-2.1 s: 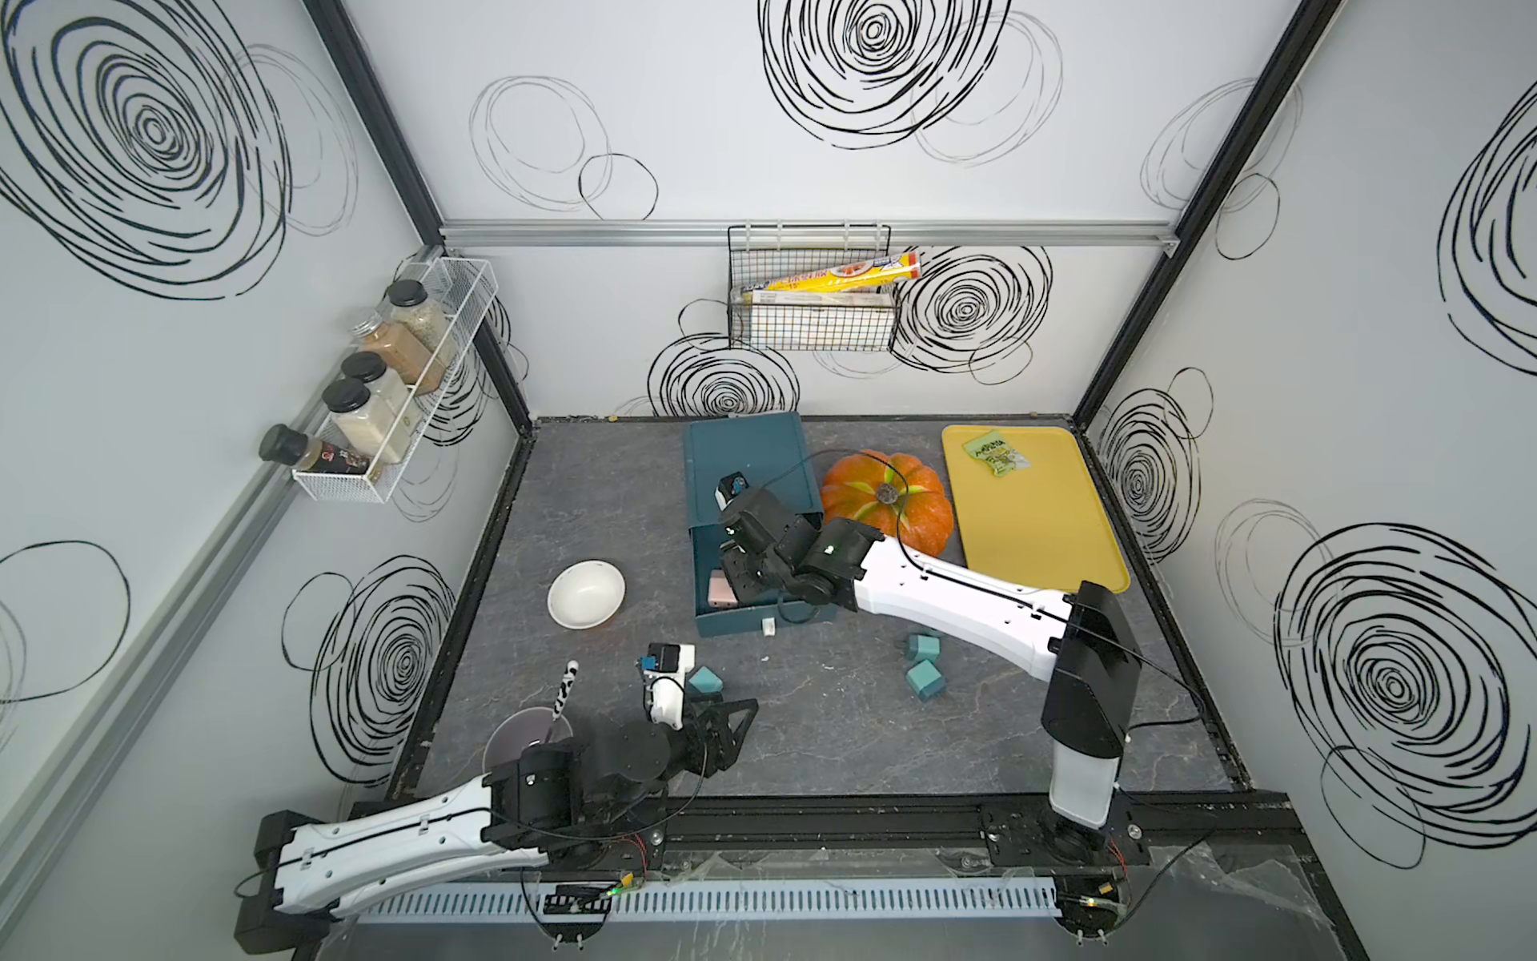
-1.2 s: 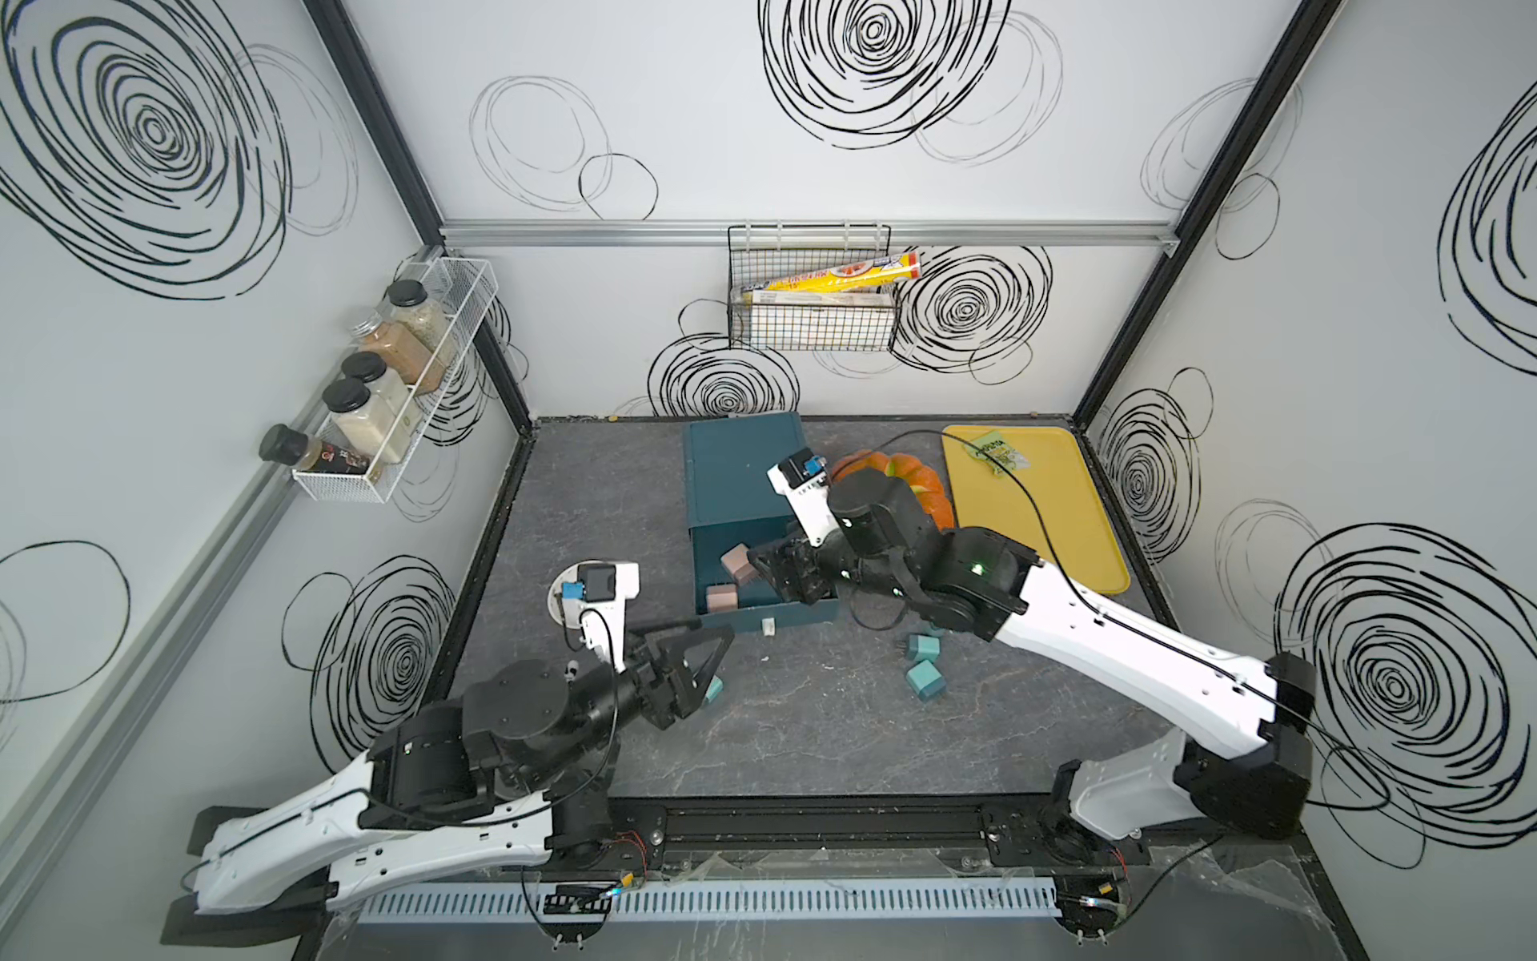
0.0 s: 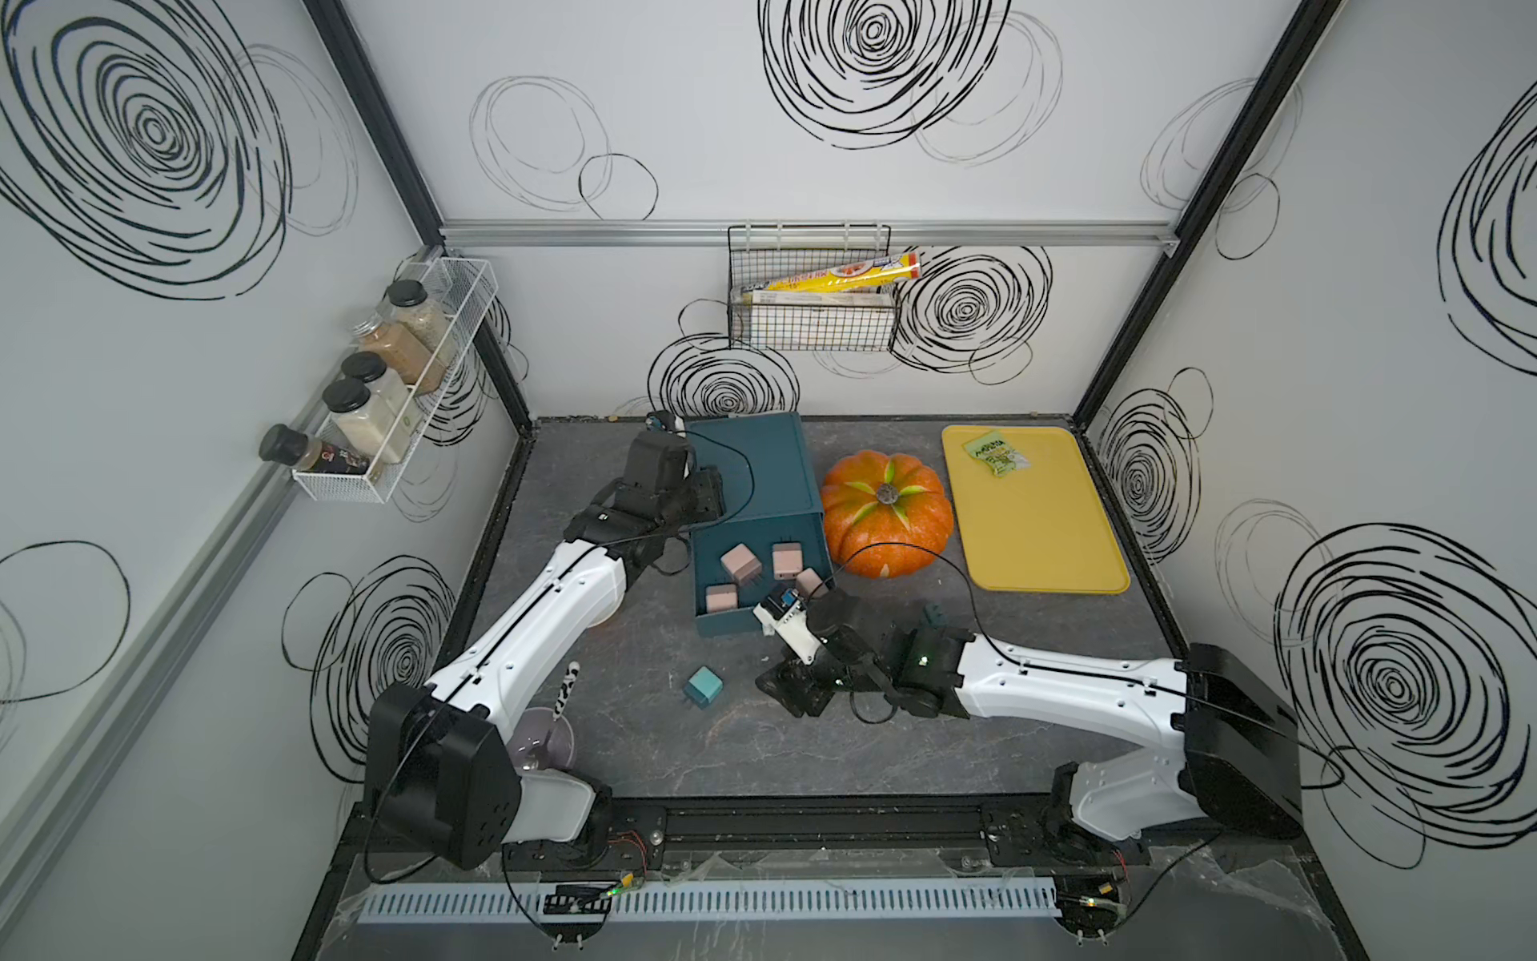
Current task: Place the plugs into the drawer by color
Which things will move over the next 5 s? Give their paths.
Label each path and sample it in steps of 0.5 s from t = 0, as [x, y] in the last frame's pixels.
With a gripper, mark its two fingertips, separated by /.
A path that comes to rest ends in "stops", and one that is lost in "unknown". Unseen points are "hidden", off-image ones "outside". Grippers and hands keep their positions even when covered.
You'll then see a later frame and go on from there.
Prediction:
teal upper drawer: [761, 579] [759, 555] [755, 511] [752, 491] stops
robot's left gripper: [682, 486]/[720, 480] [686, 481]/[712, 476] [690, 476]/[709, 472] [685, 494]/[714, 487] [700, 578]/[721, 561] [729, 613]/[739, 594] [743, 598]/[751, 580] [752, 587]/[759, 570] [752, 571]/[760, 557] [758, 561]/[761, 557] [755, 596]/[756, 594]
robot's right gripper: [757, 684]/[782, 654] [754, 639]/[781, 614] [731, 569]/[758, 553] [742, 556]/[767, 541] [808, 477]/[845, 464] [802, 481]/[829, 476] stops

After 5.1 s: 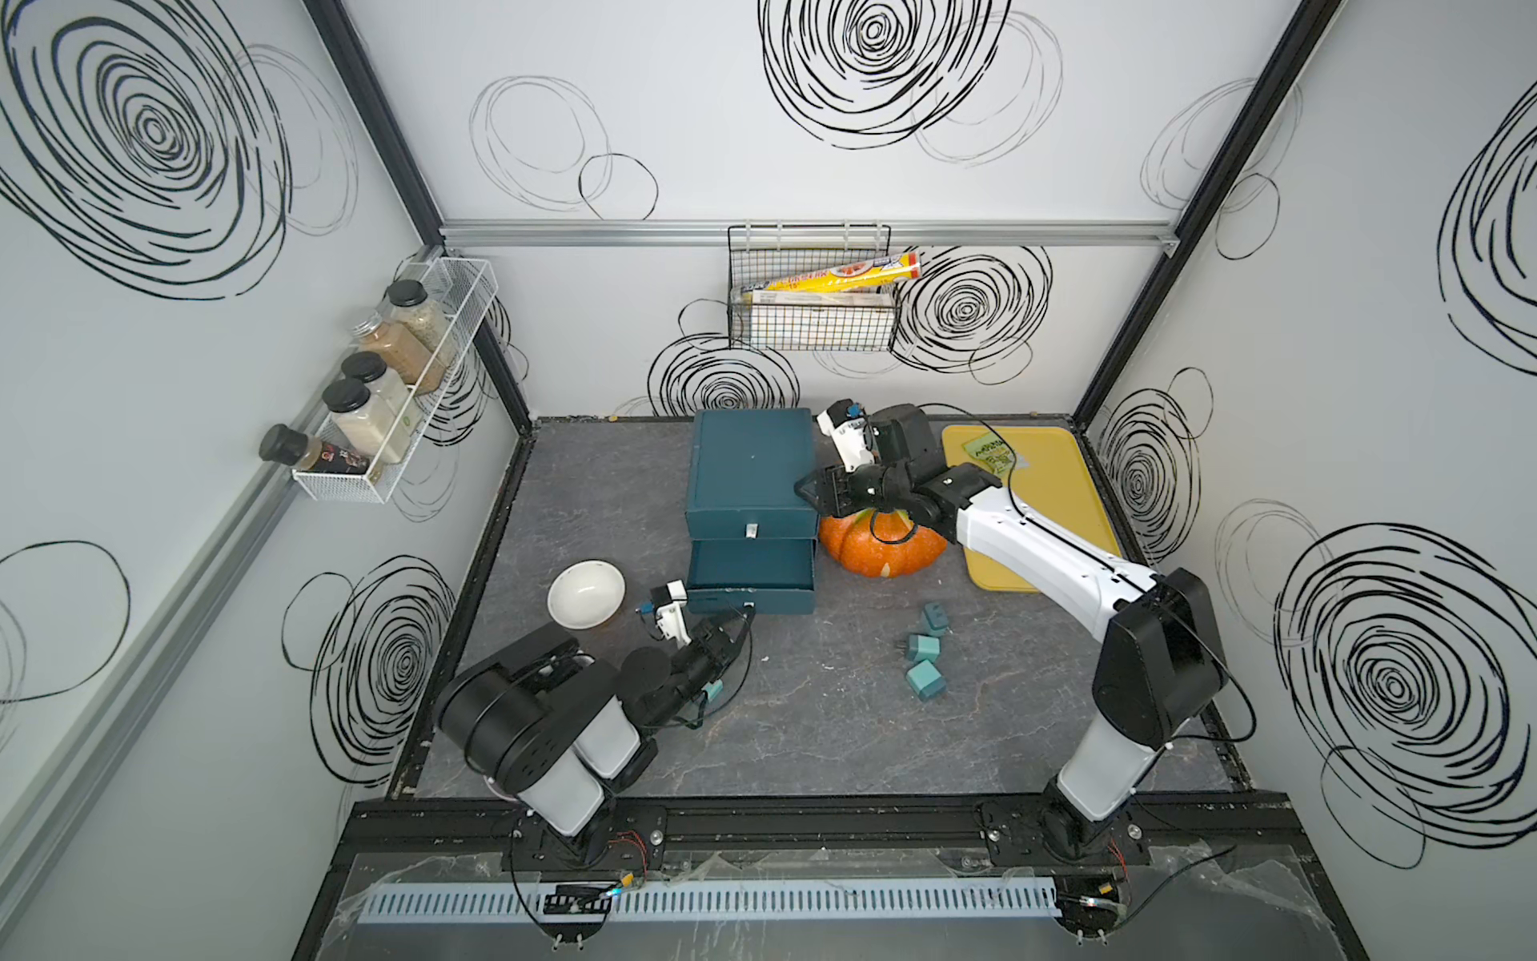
teal plug: [925, 680] [925, 680] [925, 680] [925, 680] [925, 680] [925, 680] [925, 680] hidden [879, 605] [851, 594] [806, 576]
robot's left gripper: [751, 611]/[752, 610] [762, 620]/[763, 619] [763, 625]/[765, 623] [757, 632]/[769, 624] [756, 620]/[772, 609] [718, 669]/[757, 659] [733, 667]/[781, 678] [738, 661]/[782, 677] [740, 606]/[787, 624] [691, 580]/[737, 587] [677, 582]/[724, 588]
robot's right gripper: [798, 488]/[821, 481] [798, 487]/[821, 480] [798, 487]/[820, 480] [798, 486]/[820, 479] [800, 487]/[836, 478] [873, 553]/[912, 543] [897, 667]/[943, 656] [901, 693]/[943, 680] [892, 676]/[915, 668] [820, 560]/[839, 550] [771, 582]/[792, 571]

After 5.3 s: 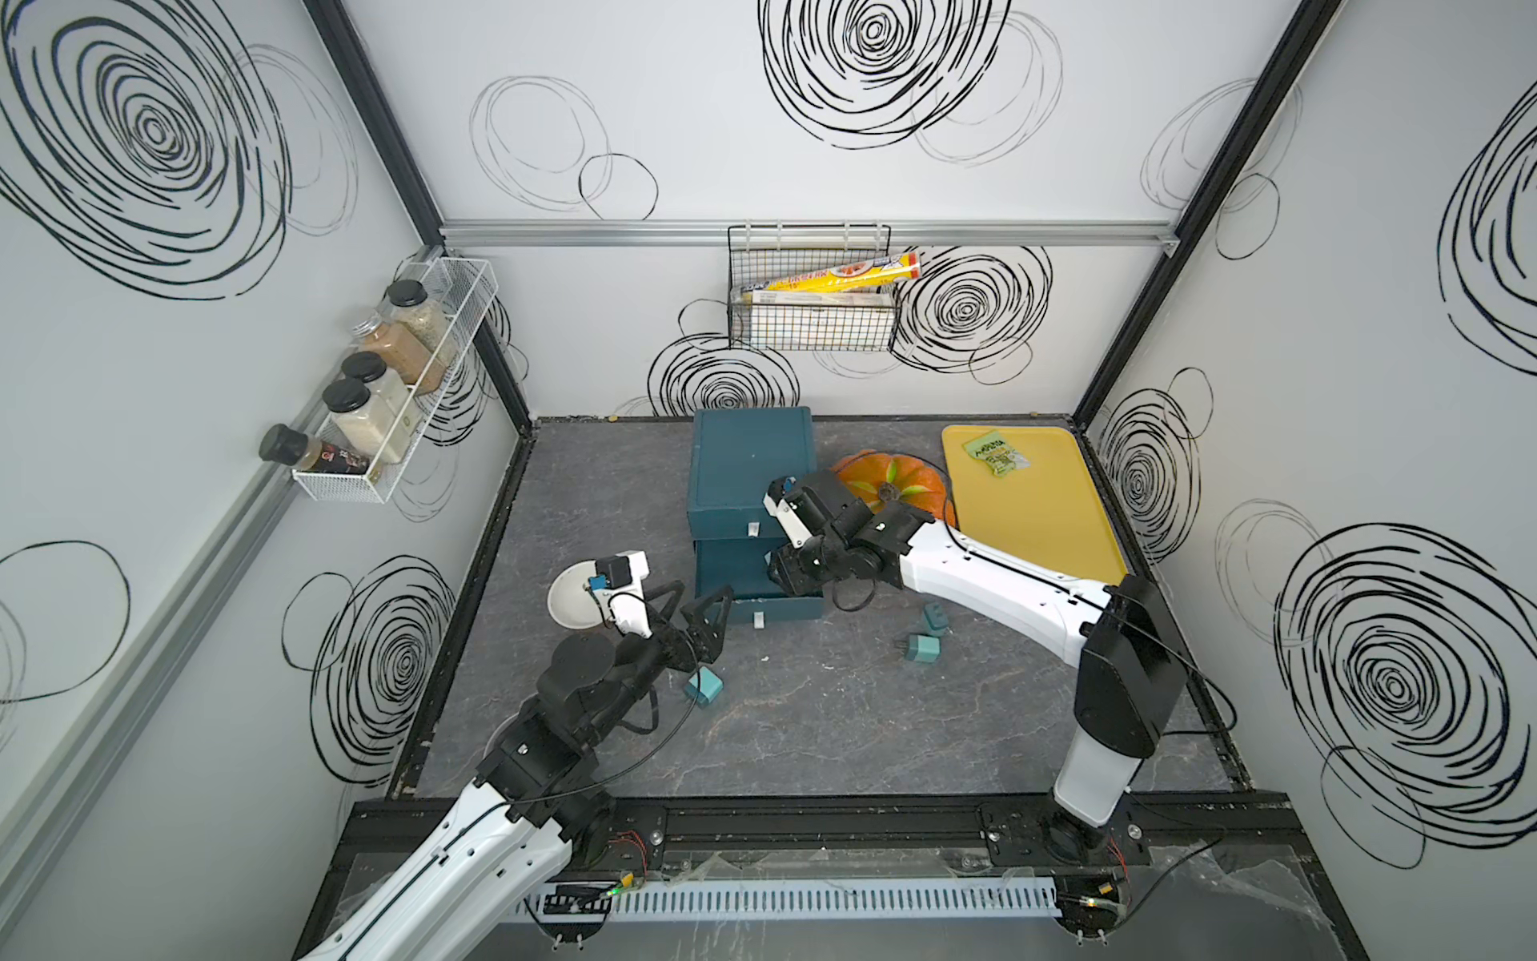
robot's left gripper: [681, 584]/[730, 588] [684, 594]/[737, 592] [665, 584]/[719, 575] [666, 581]/[718, 573] [657, 579]/[704, 571] [675, 603]/[720, 595] [693, 652]/[736, 645] [682, 672]/[740, 670] [688, 681]/[736, 682] [698, 686]/[736, 688] [734, 693]/[762, 700]
robot's right gripper: [772, 573]/[794, 562] [778, 562]/[802, 552] [769, 575]/[789, 557] [766, 589]/[775, 562] [768, 593]/[773, 568] [757, 595]/[766, 564] [756, 572]/[767, 540] [785, 610]/[795, 575] [796, 665]/[800, 631] [825, 631]/[841, 596] [845, 612]/[865, 582]

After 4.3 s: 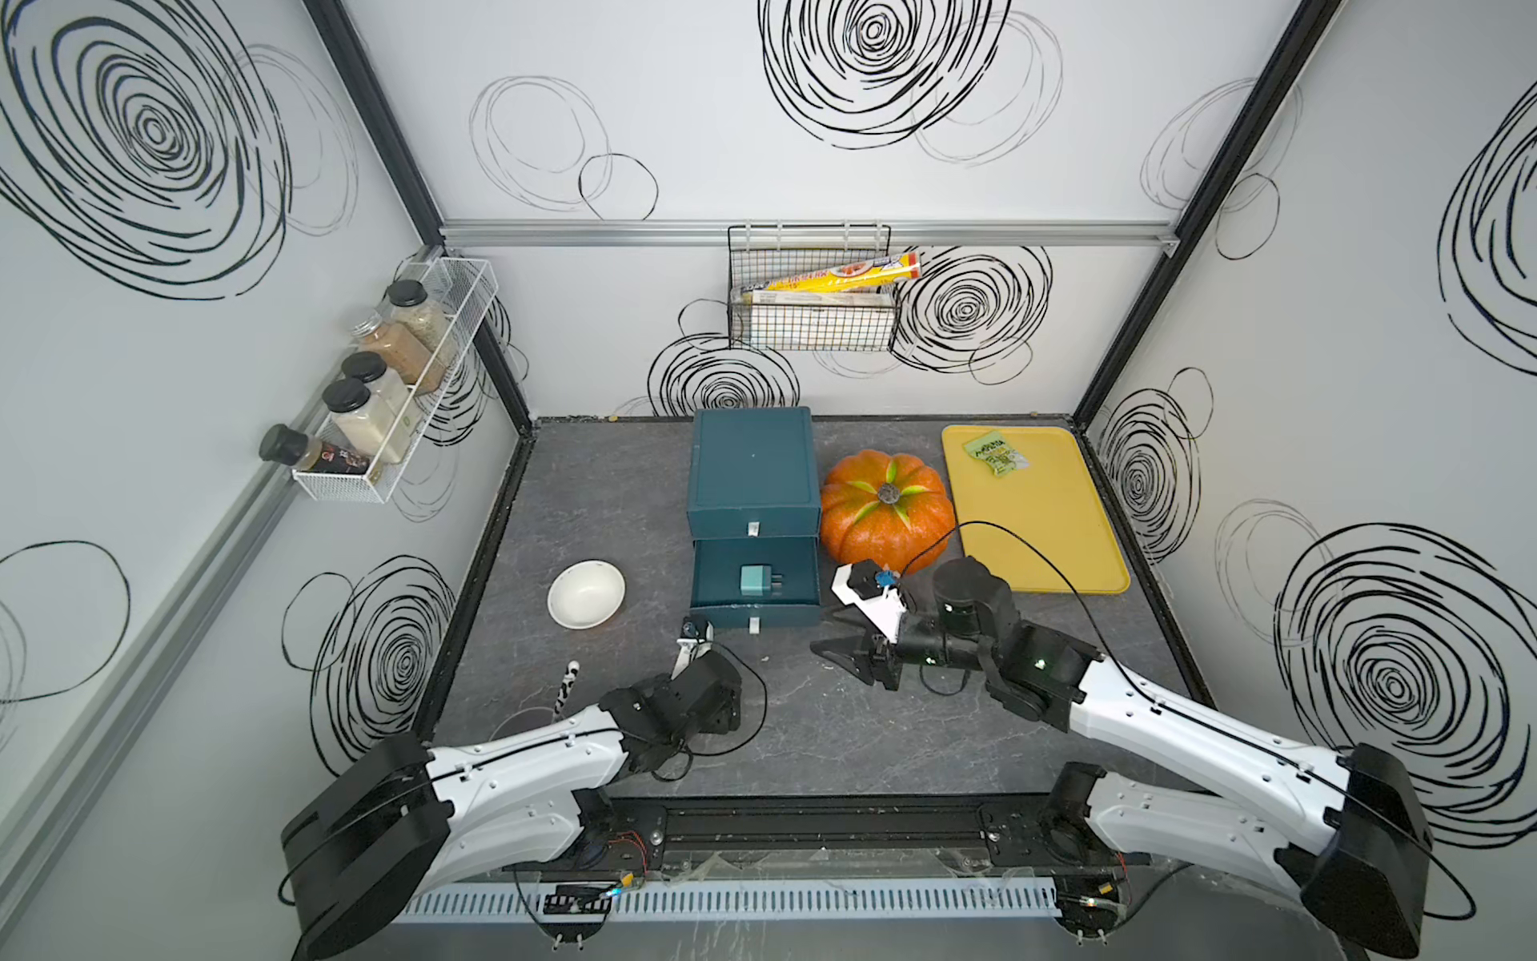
robot's left gripper: [690, 688]/[736, 690] [709, 688]/[737, 691] [779, 675]/[805, 686] [780, 548]/[807, 567] [774, 557]/[794, 580] [769, 556]/[789, 578] [769, 557]/[789, 578] [762, 547]/[791, 574] [762, 520]/[808, 539] [745, 592]/[787, 605] [743, 588]/[784, 605]
robot's right gripper: [811, 648]/[821, 614] [834, 615]/[853, 582] [881, 597]/[906, 569] [892, 591]/[918, 566] [897, 592]/[923, 566] [892, 594]/[917, 567] [889, 594]/[914, 567] [887, 594]/[913, 566] [895, 574]/[931, 552] [927, 602]/[969, 596] [925, 621]/[953, 616]

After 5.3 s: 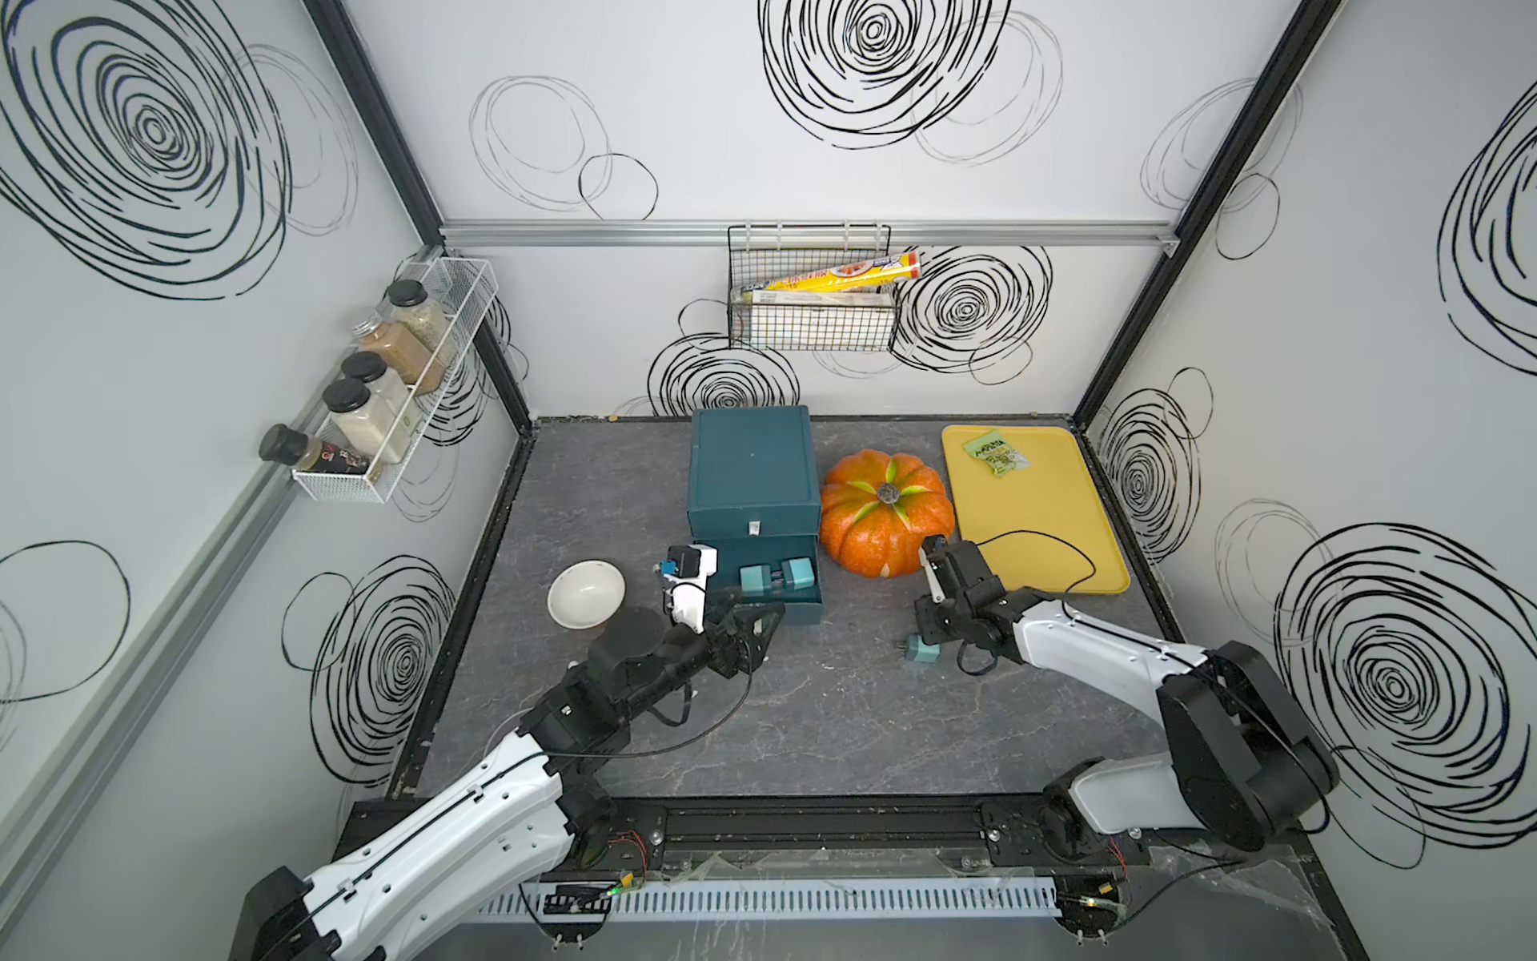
teal plug: hidden [853, 555] [725, 589] [721, 584] hidden [725, 581] stops
robot's left gripper: [739, 589]/[781, 605] [698, 596]/[733, 599] [670, 611]/[702, 603] [681, 613]/[712, 606] [684, 615]/[717, 608] [681, 609]/[724, 606] stops
robot's right gripper: [924, 613]/[936, 610] [848, 558]/[859, 551] [722, 592]/[735, 583] [713, 587]/[726, 578] [724, 579]/[753, 562] [858, 595]/[900, 579] [903, 627]/[952, 617] [897, 650]/[938, 641] stops

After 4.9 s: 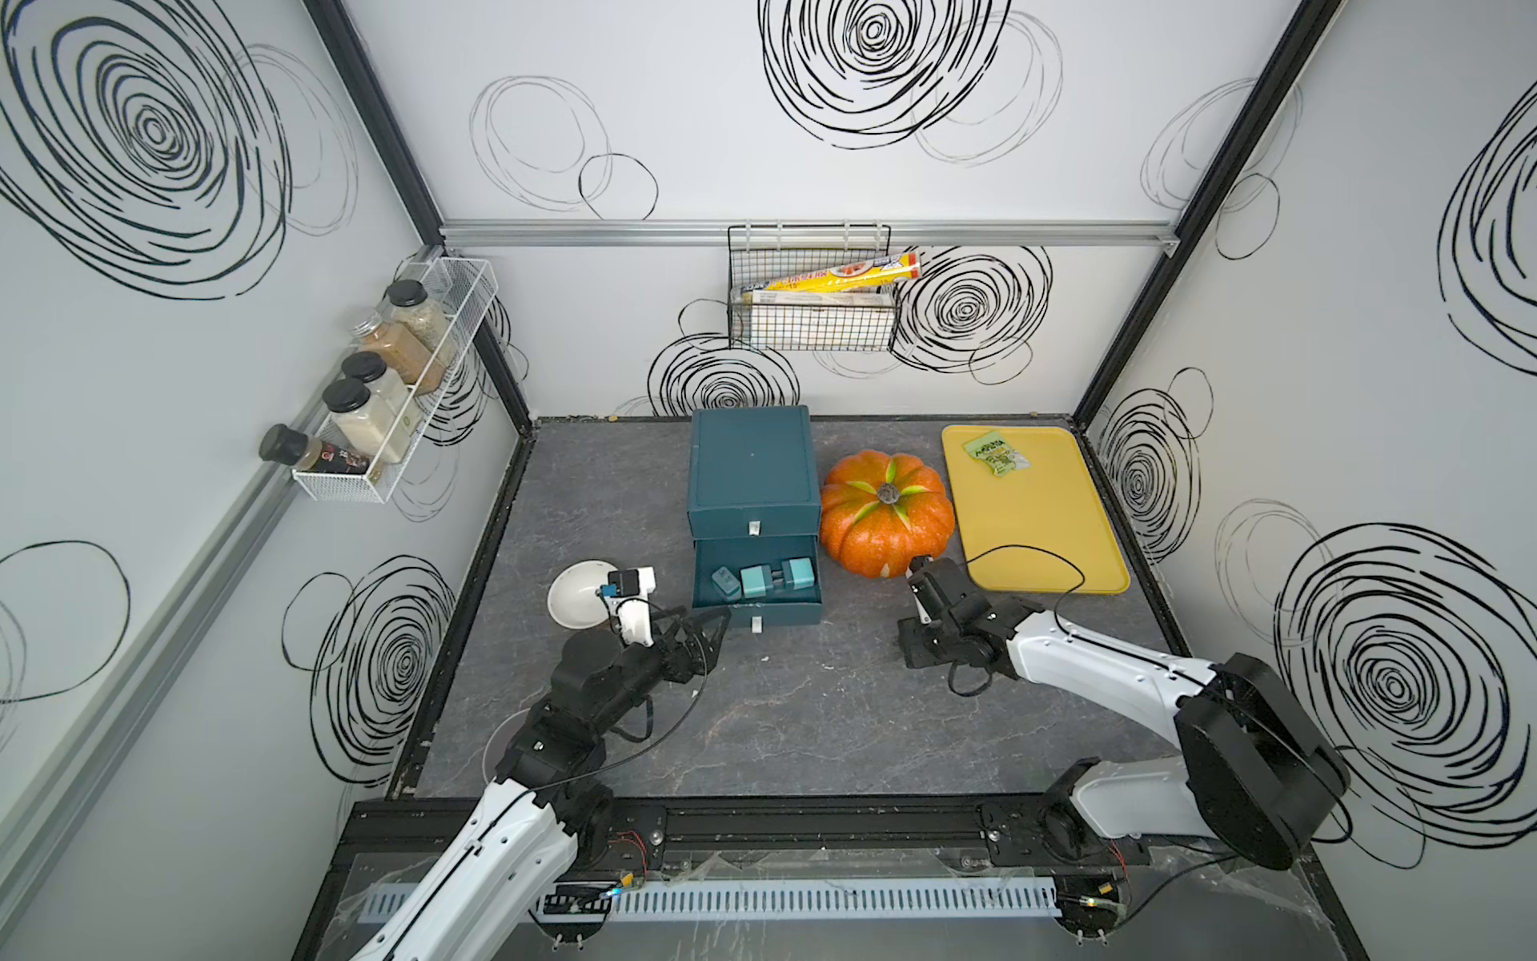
teal lower drawer: [757, 579] [757, 579] [757, 579] [757, 579] [757, 579] [757, 579] [757, 579] [757, 579] [757, 579] [756, 572] [754, 545]
teal plug: [725, 581] [725, 581] [725, 581] [725, 581] [725, 581] [725, 581] [725, 581] [725, 581] [725, 581] [725, 575] [723, 550]
robot's left gripper: [686, 610]/[728, 612] [686, 610]/[729, 612] [683, 609]/[725, 608] [681, 609]/[722, 607] [682, 610]/[723, 608] [683, 611]/[724, 609] [685, 606]/[721, 602] [686, 584]/[715, 580] [689, 434]/[730, 423] [686, 465]/[724, 459] [690, 465]/[714, 461]
robot's right gripper: [901, 642]/[933, 636] [900, 643]/[930, 638] [826, 586]/[853, 576] [751, 582]/[777, 567] [750, 572]/[777, 555] [749, 580]/[782, 557] [763, 576]/[785, 560] [751, 587]/[761, 578] [775, 638]/[786, 622] [767, 652]/[783, 637] [740, 583]/[760, 572]

